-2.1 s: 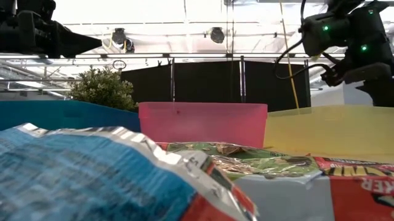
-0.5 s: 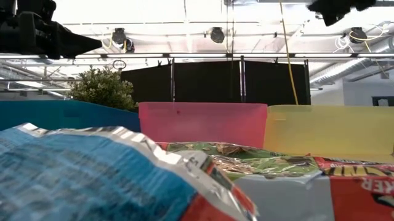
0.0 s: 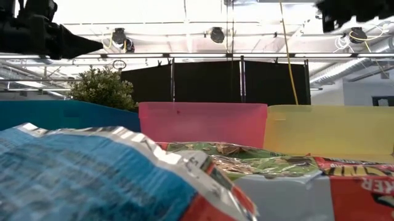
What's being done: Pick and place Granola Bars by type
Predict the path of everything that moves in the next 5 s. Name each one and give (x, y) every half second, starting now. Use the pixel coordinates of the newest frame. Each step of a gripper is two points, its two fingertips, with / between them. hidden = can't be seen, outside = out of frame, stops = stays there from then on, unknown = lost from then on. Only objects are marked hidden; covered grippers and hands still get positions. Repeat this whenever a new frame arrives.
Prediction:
green-wrapped granola bar: (241, 158) (241, 158) (241, 158) (241, 158) (241, 158) (241, 158) (241, 158) (241, 158) (244, 158) (263, 147) (288, 59)
green-wrapped granola bar: (299, 189) (299, 189) (299, 189) (299, 189) (299, 189) (299, 189) (299, 189) (299, 189) (307, 190) (311, 191) (311, 192)
robot's left gripper: (103, 46)/(102, 46) (102, 47)/(102, 47) (102, 51)/(102, 51) (105, 44)/(104, 43) (146, 24)/(145, 22) (206, 11)/(207, 8) (180, 79)/(144, 52) (169, 150)/(129, 158) (194, 148)/(165, 158) (195, 145)/(192, 145) (228, 85)/(227, 84)
robot's right gripper: (308, 0)/(308, 0) (296, 27)/(296, 27) (312, 5)/(312, 5) (313, 0)/(313, 0) (314, 1)/(314, 1) (313, 3)/(313, 3) (313, 4)/(313, 4) (312, 6)/(312, 6) stops

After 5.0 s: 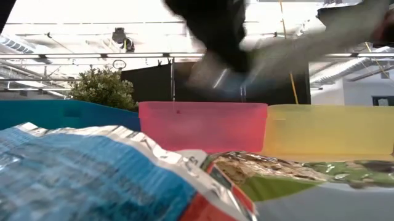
green-wrapped granola bar: (289, 53) (285, 39) (285, 74) hidden hidden hidden hidden hidden hidden hidden hidden
blue-wrapped granola bar: (102, 179) (102, 179) (102, 179) (102, 179) (102, 179) (102, 179) (102, 179) (103, 179) (112, 174) (153, 157) (202, 158)
robot's left gripper: (238, 69)/(238, 68) (274, 48)/(274, 47) (270, 83)/(271, 83) (270, 90)/(273, 88) (264, 46)/(267, 37) (172, 28)/outside (98, 99)/outside (109, 158)/outside (89, 183)/(26, 193) (156, 37)/(136, 19) (217, 36)/(216, 35)
robot's right gripper: (311, 8)/(311, 8) (311, 9)/(311, 9) (312, 2)/(312, 2) outside outside (312, 1)/(312, 1) (309, 5)/(309, 5) (309, 6)/(309, 6) (308, 8)/(308, 8) stops

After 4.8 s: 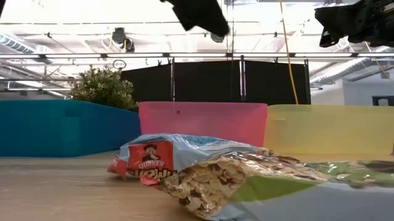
green-wrapped granola bar: (311, 192) (311, 192) (311, 192) (311, 192) (311, 192) (311, 192) (299, 191) (298, 190) (305, 190) (304, 134) (297, 39)
robot's left gripper: (220, 27)/(220, 25) (188, 4)/(188, 4) outside outside (143, 7)/(143, 7) (144, 4)/(144, 3) (142, 15)/(142, 15) (143, 13)/(142, 13) (142, 18)/(141, 18) stops
robot's right gripper: (308, 8)/(308, 8) (310, 9)/(310, 9) (255, 19)/(255, 19) (240, 30)/(235, 33) outside/(272, 11) outside/(374, 37) (328, 35)/(290, 107) outside/(357, 194) outside/(358, 188) outside/(370, 185) (351, 12)/(323, 29)

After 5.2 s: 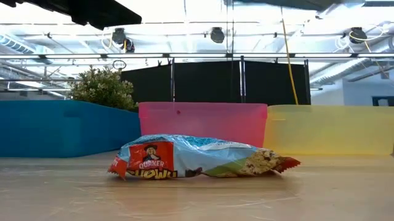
blue-wrapped granola bar: (202, 158) (202, 158) (202, 158) (202, 158) (202, 158) (202, 158) (202, 158) (200, 156) (199, 154) (204, 154) (224, 100)
green-wrapped granola bar: (294, 1) (283, 74) hidden hidden hidden hidden hidden hidden hidden hidden hidden
robot's left gripper: (141, 18)/(141, 18) (143, 12)/(143, 12) (143, 13)/(143, 13) (140, 10)/(140, 10) (140, 8)/(139, 8) (140, 8)/(140, 7) (137, 4)/(136, 3) outside outside stops
robot's right gripper: outside/(302, 2) (298, 68)/(295, 67) (317, 123)/(312, 122) (316, 123)/(310, 121) (315, 119)/(307, 116) (269, 63)/(264, 65) (261, 29)/(249, 40) (227, 75)/(211, 79) (215, 117)/(205, 117) (244, 165)/(227, 158) (234, 136)/(228, 137)

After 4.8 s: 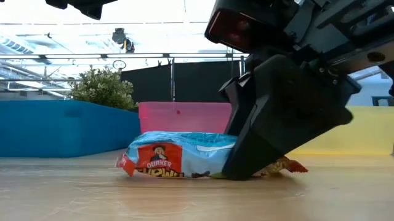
blue-wrapped granola bar: (208, 156) (247, 17) hidden hidden hidden hidden hidden hidden hidden hidden hidden
robot's left gripper: outside outside outside (132, 2)/(132, 1) (140, 10)/(139, 10) (140, 11)/(139, 10) (140, 9)/(139, 9) (142, 13)/(142, 13) outside outside outside
robot's right gripper: (228, 159)/(220, 157) (249, 23)/(244, 29) (286, 72)/(284, 73) (311, 128)/(309, 128) (313, 128)/(308, 128) (320, 130)/(312, 128) (308, 112)/(302, 111) (288, 74)/(284, 76) (302, 29)/(302, 30) (296, 28)/(296, 28) (287, 93)/(287, 93)

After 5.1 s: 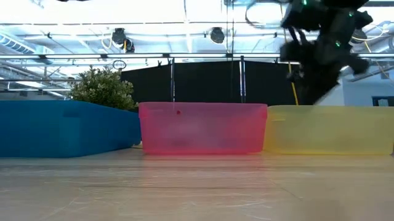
robot's left gripper: outside (131, 3)/(131, 2) (129, 7)/(129, 7) outside (90, 21)/(89, 21) (88, 33)/(87, 33) (89, 34)/(89, 34) (89, 34)/(89, 34) (90, 30)/(90, 30) (97, 59)/(97, 59) (97, 59)/(97, 59)
robot's right gripper: (291, 102)/(291, 102) (305, 110)/(305, 110) (322, 113)/(322, 113) (304, 15)/(304, 15) (317, 29)/(317, 29) (317, 40)/(317, 40) (317, 38)/(317, 38) (325, 61)/(325, 61) (309, 65)/(309, 65) stops

